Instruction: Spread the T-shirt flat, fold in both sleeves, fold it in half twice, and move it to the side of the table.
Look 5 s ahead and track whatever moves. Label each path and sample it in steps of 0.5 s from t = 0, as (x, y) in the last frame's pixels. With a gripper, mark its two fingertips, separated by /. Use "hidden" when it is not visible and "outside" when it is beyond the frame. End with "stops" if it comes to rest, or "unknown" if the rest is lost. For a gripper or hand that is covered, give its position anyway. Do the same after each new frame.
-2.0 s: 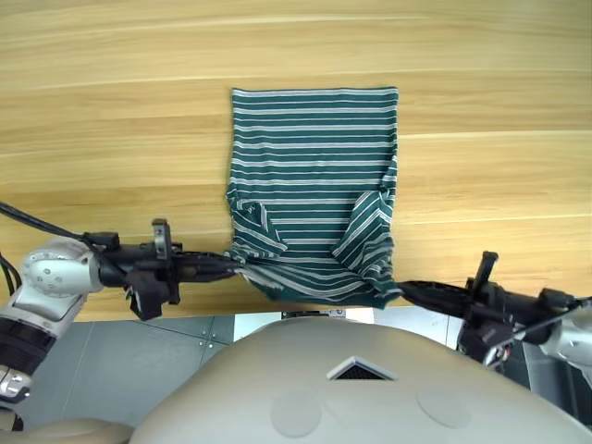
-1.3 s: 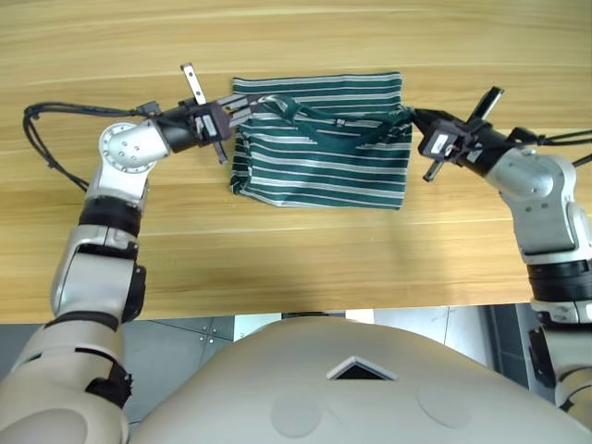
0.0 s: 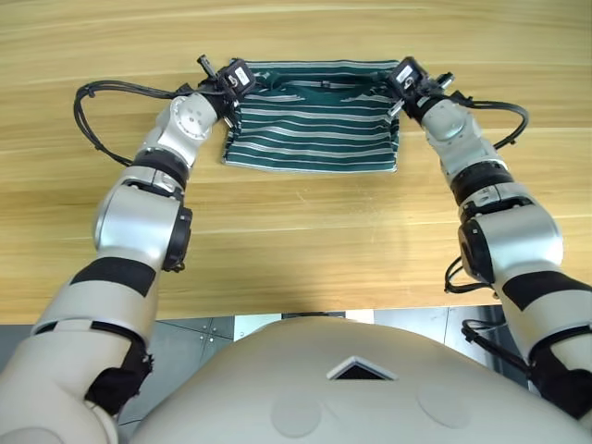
green striped T-shirt: (313, 117) (308, 112) (307, 119) (305, 126) (292, 141) (263, 167) (262, 170) (279, 148) (303, 134) (314, 146) (314, 147)
left gripper: (257, 82)/(256, 88) (172, 0)/(212, 0) (177, 22)/(219, 42) (181, 44)/(227, 84) (183, 55)/(232, 106) (180, 48)/(232, 100) (183, 43)/(234, 100) (80, 5)/(131, 1) (102, 6)/(143, 10) (177, 25)/(226, 66) (219, 89)/(252, 153)
right gripper: (385, 79)/(382, 84) (413, 44)/(379, 92) (419, 33)/(381, 92) (425, 22)/(384, 93) (407, 47)/(369, 118) (354, 127)/(331, 180) (367, 120)/(336, 191) (319, 51)/(299, 116) (344, 46)/(323, 103) (379, 59)/(348, 117) (401, 78)/(369, 136)

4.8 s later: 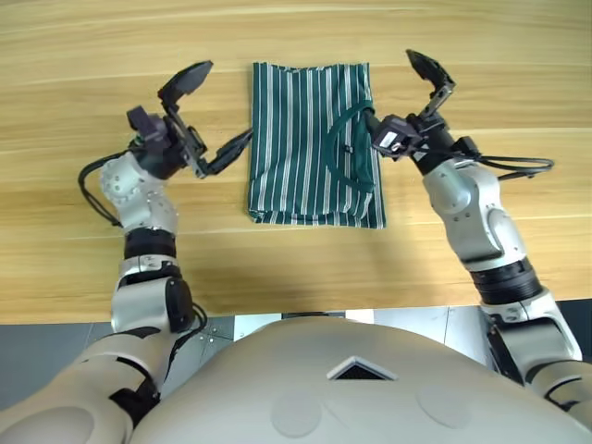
green striped T-shirt: (314, 146) (314, 148) (314, 150) (313, 150) (312, 150) (313, 155) (318, 167) (322, 188) (324, 219) (325, 214) (327, 188)
left gripper: (212, 62)/(253, 130) (230, 129)/(250, 188) (244, 168)/(250, 221) (249, 166)/(255, 218) (255, 178)/(258, 217) (259, 205)/(259, 224) (260, 229)/(260, 240) (261, 251)/(260, 256) (263, 267)/(261, 273) (263, 236)/(261, 243) (263, 190)/(262, 199)
right gripper: (406, 50)/(364, 111) (393, 119)/(375, 173) (381, 160)/(380, 211) (369, 164)/(374, 212) (357, 182)/(364, 214) (355, 206)/(362, 219) (372, 219)/(378, 229) (382, 240)/(388, 248) (383, 273)/(388, 280) (382, 251)/(387, 259) (383, 208)/(387, 219)

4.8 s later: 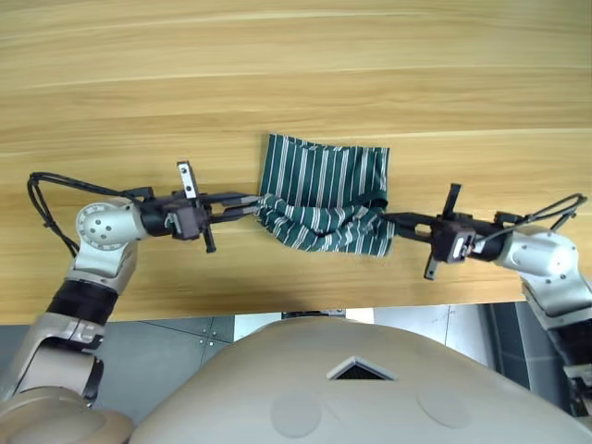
green striped T-shirt: (326, 196) (329, 176) (332, 156) (339, 166) (352, 221) (351, 200) (350, 179) (350, 158) (361, 155) (366, 150) (366, 148)
left gripper: (262, 198)/(261, 206) (264, 179)/(264, 187) (267, 160)/(267, 168) (270, 183)/(270, 190) (275, 267)/(273, 273) (285, 216)/(283, 221) (294, 164)/(294, 170) (304, 113)/(304, 118) (264, 64)/(276, 69) (246, 54)/(253, 55) (305, 133)/(305, 137)
right gripper: (382, 216)/(386, 227) (386, 197)/(388, 207) (389, 178)/(391, 188) (399, 197)/(401, 206) (419, 272)/(425, 280) (415, 229)/(418, 237) (412, 186)/(412, 195) (408, 142)/(405, 152) (447, 123)/(426, 133) (452, 68)/(422, 81) (408, 19)/(379, 45)

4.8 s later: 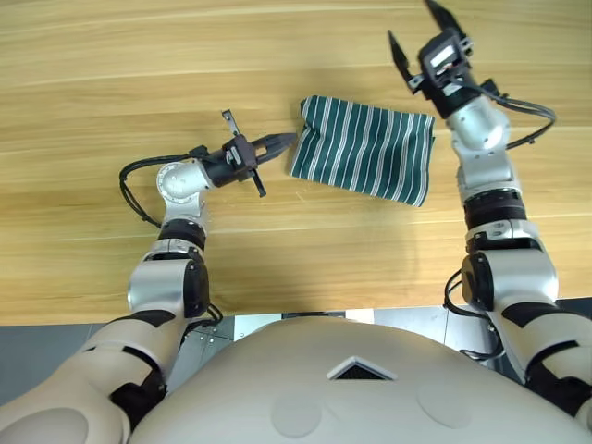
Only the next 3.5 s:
green striped T-shirt: (364, 150) (369, 146) (374, 141) (373, 139) (368, 138) (365, 134) (419, 127) (519, 159)
left gripper: (297, 135)/(297, 139) (317, 131)/(317, 135) (336, 127)/(337, 130) (339, 122)/(339, 126) (329, 117)/(330, 123) (316, 114)/(317, 122) (288, 55)/(291, 61) (220, 58)/(223, 62)
right gripper: (423, 0)/(388, 30) (386, 47)/(365, 69) (349, 94)/(342, 107) (330, 113)/(329, 122) (322, 113)/(321, 121) (322, 106)/(321, 113) (401, 78)/(398, 84) (523, 106)/(519, 110)

